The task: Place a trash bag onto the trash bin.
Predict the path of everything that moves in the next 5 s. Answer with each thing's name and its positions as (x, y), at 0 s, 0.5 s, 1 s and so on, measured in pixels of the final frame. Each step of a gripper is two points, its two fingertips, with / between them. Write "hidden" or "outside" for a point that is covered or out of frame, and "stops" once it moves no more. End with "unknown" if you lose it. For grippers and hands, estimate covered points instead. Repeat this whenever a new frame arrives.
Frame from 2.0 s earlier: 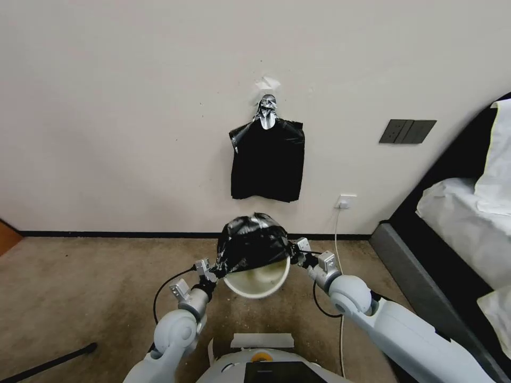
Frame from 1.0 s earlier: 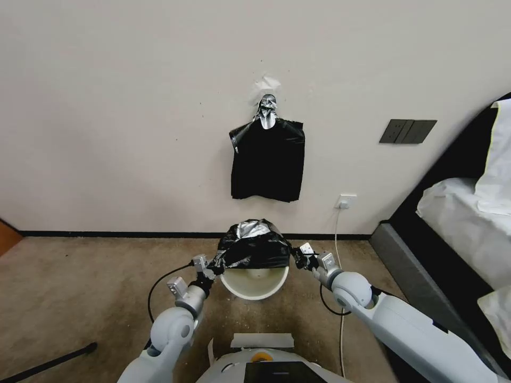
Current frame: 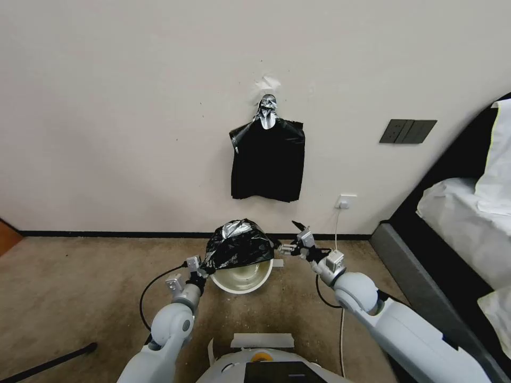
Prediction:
black plastic trash bag: (240, 247) (243, 245) (244, 245) (244, 244) (243, 245) (239, 248) (239, 250) (242, 253) (248, 255) (252, 250) (242, 252)
white round trash bin: (241, 265) (243, 265) (245, 265) (244, 264) (242, 260) (239, 257) (238, 257) (242, 259) (252, 261) (259, 256) (248, 258)
robot's left gripper: (215, 253)/(215, 253) (217, 252)/(218, 252) (218, 253)/(219, 253) (218, 253)/(219, 253) (216, 251)/(217, 251) (213, 247)/(213, 247) (212, 249)/(212, 249) (216, 257)/(216, 257) (225, 260)/(225, 260) (230, 261)/(230, 260) (213, 259)/(213, 259)
robot's right gripper: (288, 223)/(269, 240) (277, 234)/(262, 252) (268, 238)/(261, 246) (264, 242)/(264, 242) (250, 264)/(250, 264) (246, 284)/(246, 284) (254, 293)/(254, 293) (259, 289)/(259, 289) (254, 293)/(254, 293) (251, 288)/(251, 291) (255, 285)/(251, 306)

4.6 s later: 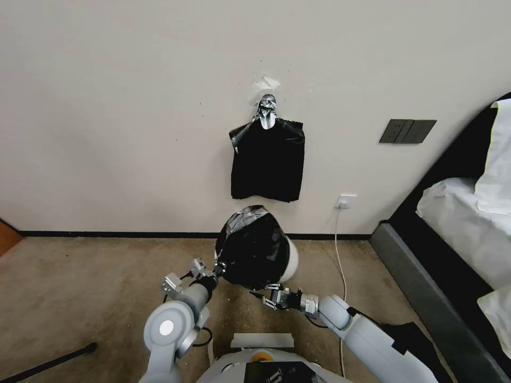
black plastic trash bag: (252, 248) (240, 253) (227, 259) (233, 266) (238, 270) (240, 271) (243, 272) (247, 272) (251, 273) (251, 271) (251, 267)
white round trash bin: (260, 255) (245, 259) (229, 263) (235, 268) (239, 272) (241, 274) (244, 275) (248, 277) (252, 275) (252, 271) (252, 269)
robot's left gripper: (227, 260)/(227, 260) (209, 258)/(209, 257) (203, 261)/(203, 261) (210, 266)/(210, 266) (212, 265)/(212, 265) (213, 266)/(213, 266) (214, 269)/(214, 269) (219, 266)/(219, 266) (224, 265)/(224, 265) (226, 260)/(226, 261) (229, 255)/(229, 255)
robot's right gripper: (251, 286)/(250, 294) (258, 288)/(254, 313) (295, 237)/(280, 257) (278, 213)/(262, 237) (261, 232)/(252, 250) (258, 237)/(256, 242) (253, 237)/(253, 237) (260, 221)/(260, 221) (246, 222)/(246, 222) (232, 221)/(232, 221) (231, 224)/(231, 224)

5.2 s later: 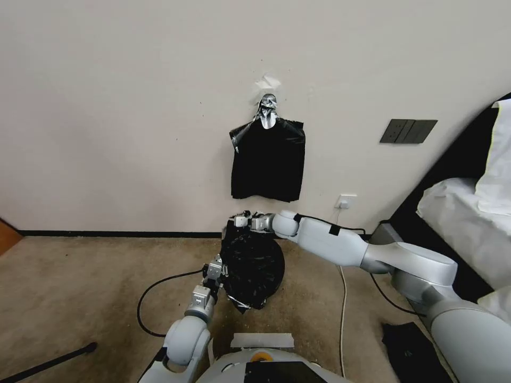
black plastic trash bag: (252, 266) (246, 264) (240, 262) (234, 260) (236, 265) (240, 264) (242, 264) (240, 266) (247, 283) (251, 287) (256, 287)
white round trash bin: (252, 268) (247, 266) (242, 264) (236, 263) (238, 263) (242, 263) (244, 263) (242, 266) (248, 279) (251, 282) (256, 282)
robot's left gripper: (227, 254)/(227, 254) (218, 254)/(218, 254) (210, 255)/(210, 255) (208, 255)/(208, 255) (210, 256)/(210, 256) (215, 256)/(215, 256) (218, 256)/(218, 256) (214, 263)/(214, 263) (223, 284)/(223, 284) (219, 284)/(227, 282) (212, 280)/(233, 275)
robot's right gripper: (230, 221)/(230, 223) (234, 206)/(234, 222) (260, 176)/(244, 199) (261, 227)/(250, 235) (240, 250)/(240, 250) (236, 255)/(236, 255) (239, 257)/(239, 257) (236, 239)/(236, 239) (249, 224)/(238, 231) (253, 226)/(229, 243) (251, 226)/(228, 243)

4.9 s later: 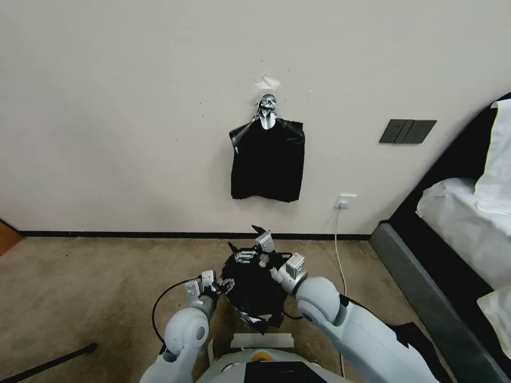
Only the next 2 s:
robot's left gripper: (215, 281)/(233, 277) (184, 252)/(210, 247) (176, 252)/(202, 251) stops
robot's right gripper: (251, 226)/(228, 243) (298, 225)/(274, 234) (326, 244)/(300, 248) stops

